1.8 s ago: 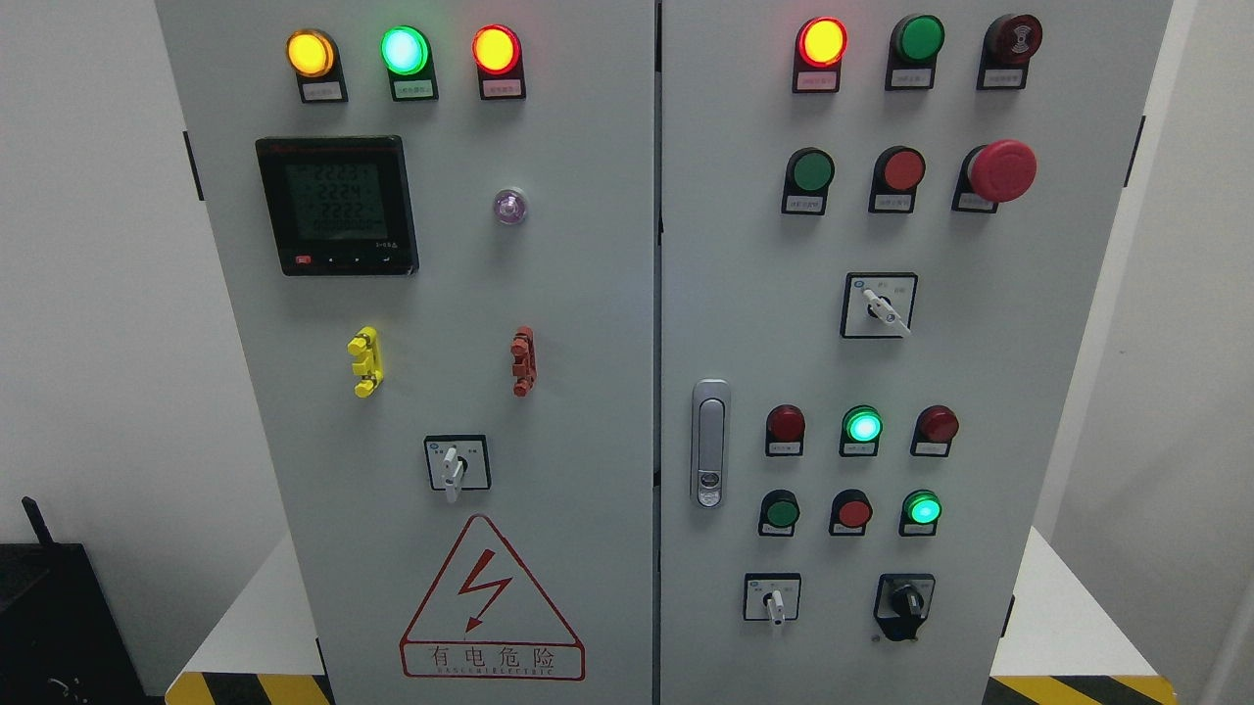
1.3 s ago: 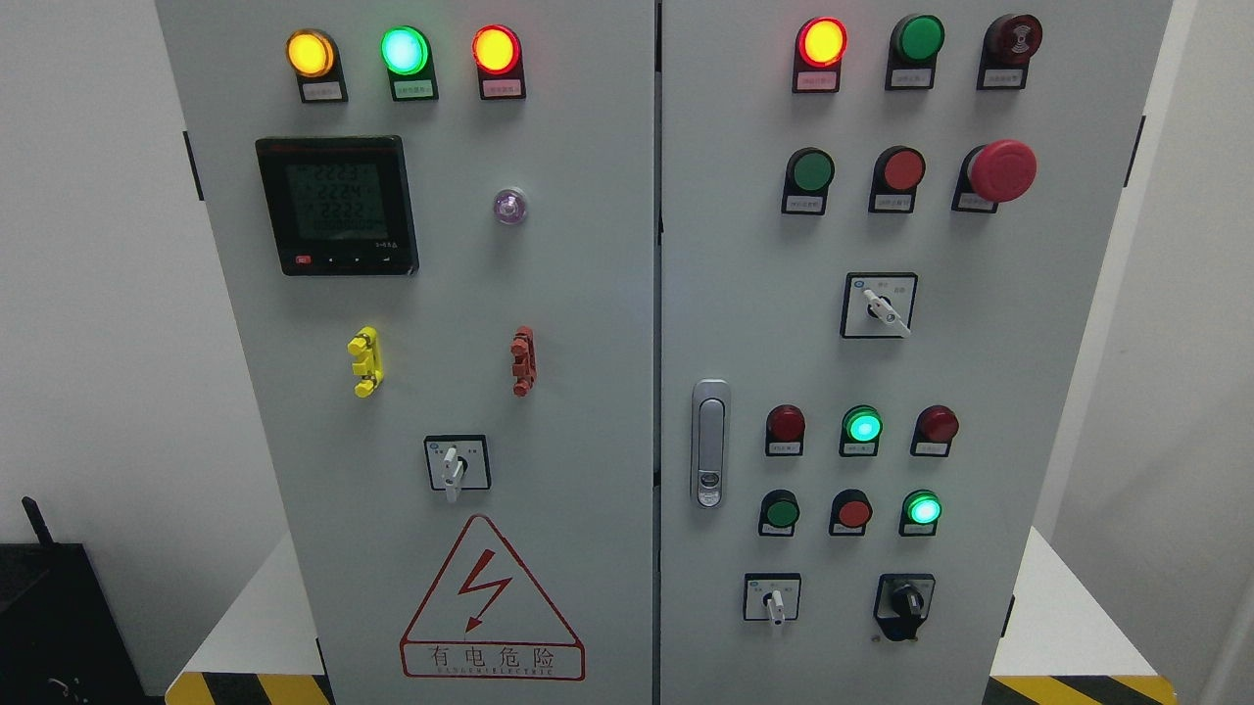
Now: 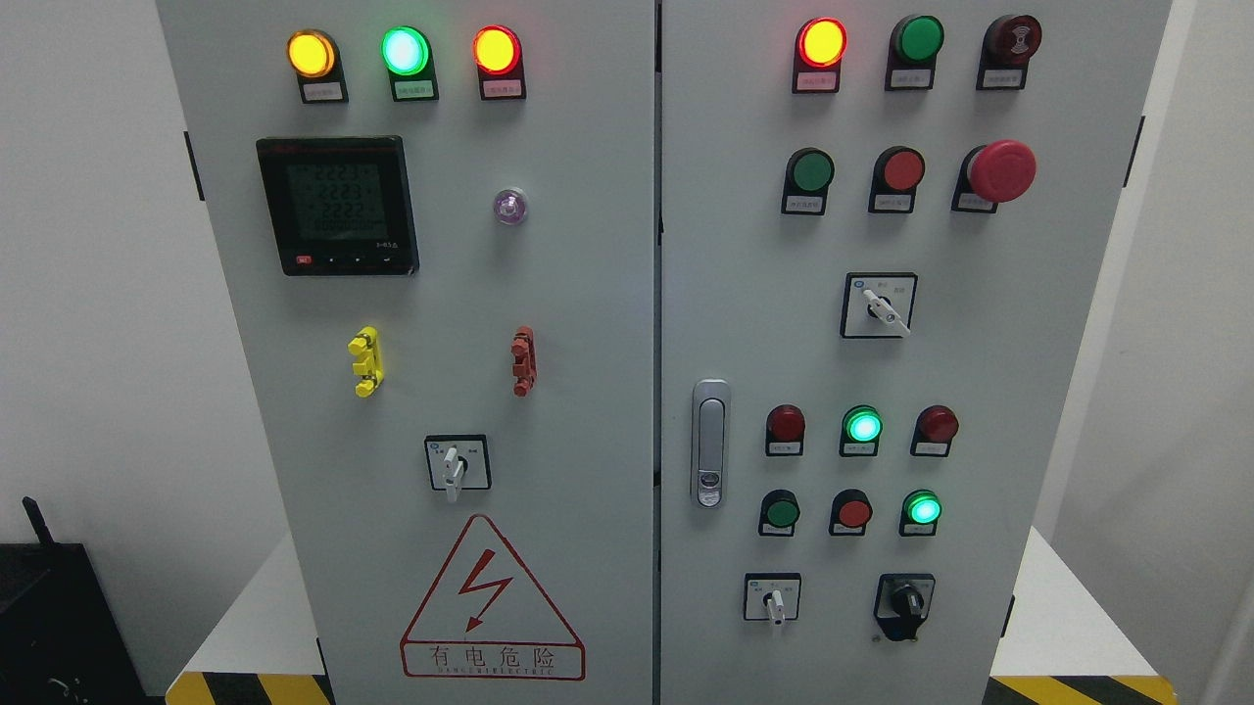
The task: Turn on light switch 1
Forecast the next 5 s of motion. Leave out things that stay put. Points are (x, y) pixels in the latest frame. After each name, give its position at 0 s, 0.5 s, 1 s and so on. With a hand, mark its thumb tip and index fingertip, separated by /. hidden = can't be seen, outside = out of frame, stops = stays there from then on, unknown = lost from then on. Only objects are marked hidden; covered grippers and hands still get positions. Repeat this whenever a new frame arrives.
grey five-fingered robot hand: outside outside outside outside (298, 698)/(337, 669) (327, 670)/(374, 642) (390, 640)/(413, 631) (409, 595)/(410, 593) (428, 560)/(415, 562) (452, 543)/(436, 544) (466, 532)/(448, 532)

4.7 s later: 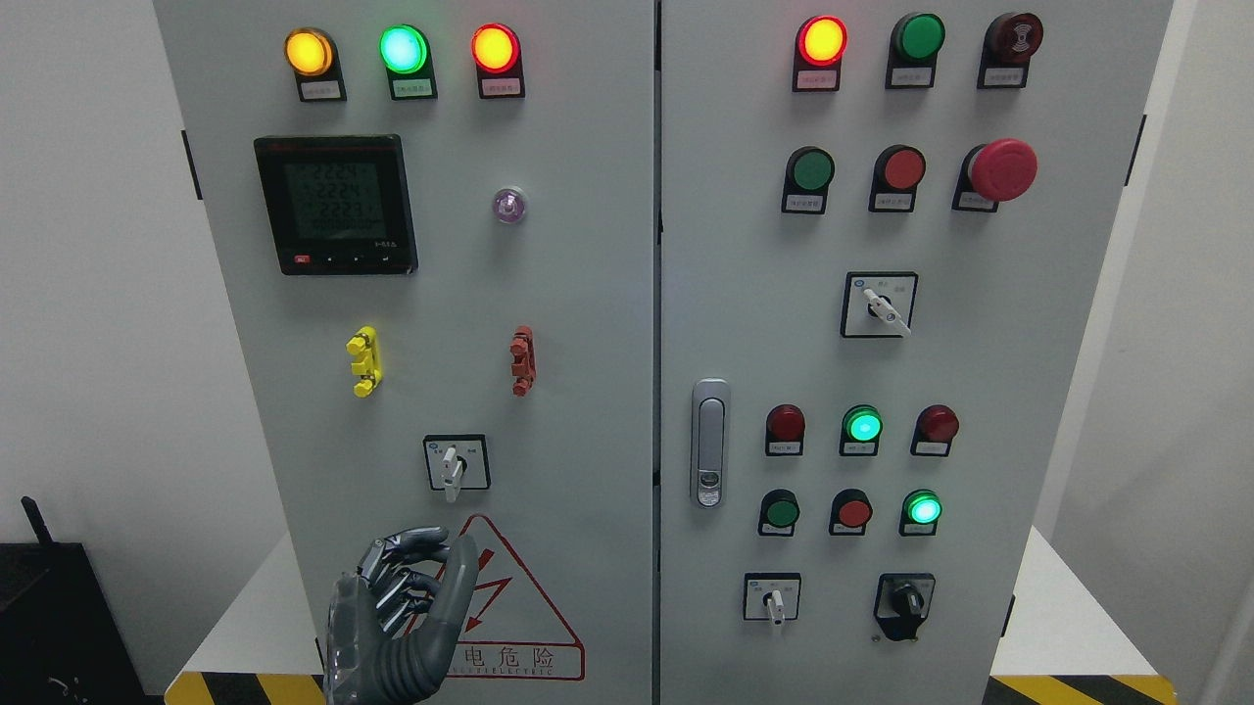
grey five-fingered robot hand: (466, 539)/(447, 537) (466, 527)/(449, 529) (454, 508)/(438, 518) (453, 491)/(437, 502) (452, 480)/(437, 490) (451, 476)/(437, 489) (451, 476)/(437, 493) (452, 477)/(437, 492) (459, 474)/(440, 492) (467, 471)/(442, 492) (471, 472)/(446, 495)

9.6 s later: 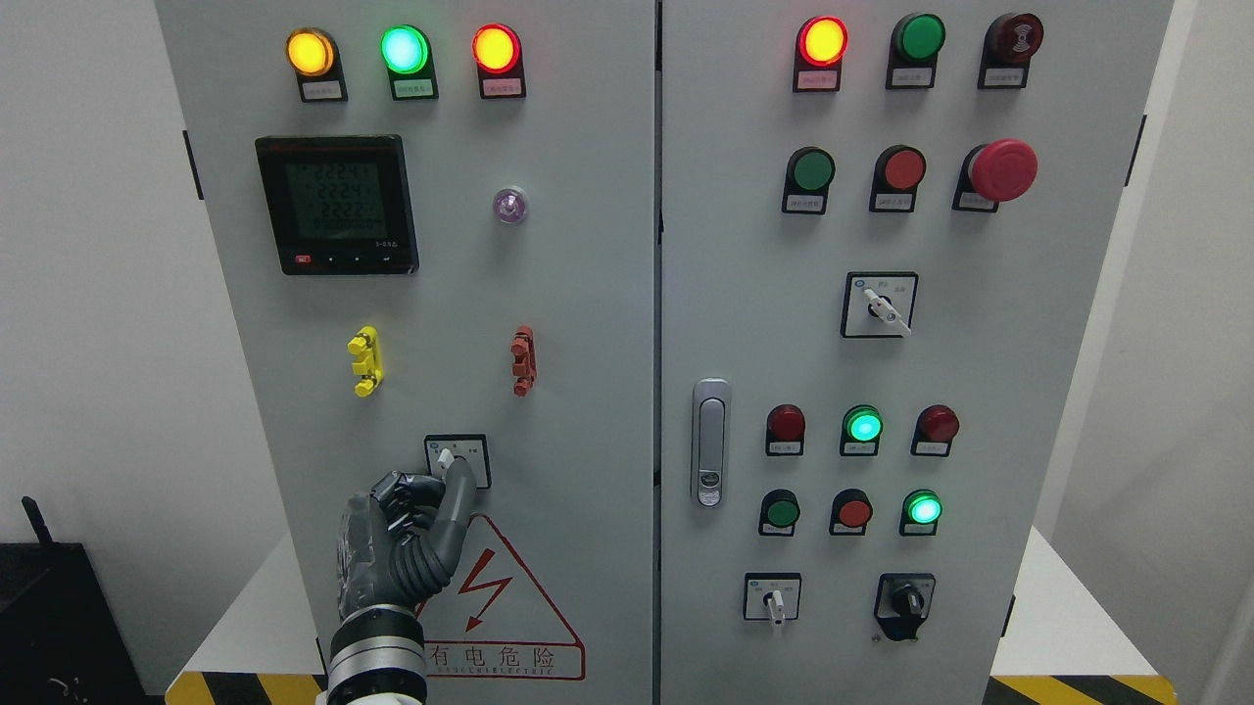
grey five-fingered robot hand: (460, 460)/(443, 488) (455, 459)/(441, 486) (450, 458)/(440, 485) (445, 456)/(439, 484) (441, 452)/(435, 482) (443, 453)/(434, 484) (444, 454)/(433, 485) (429, 511)/(436, 537) (408, 582)/(441, 602) outside outside

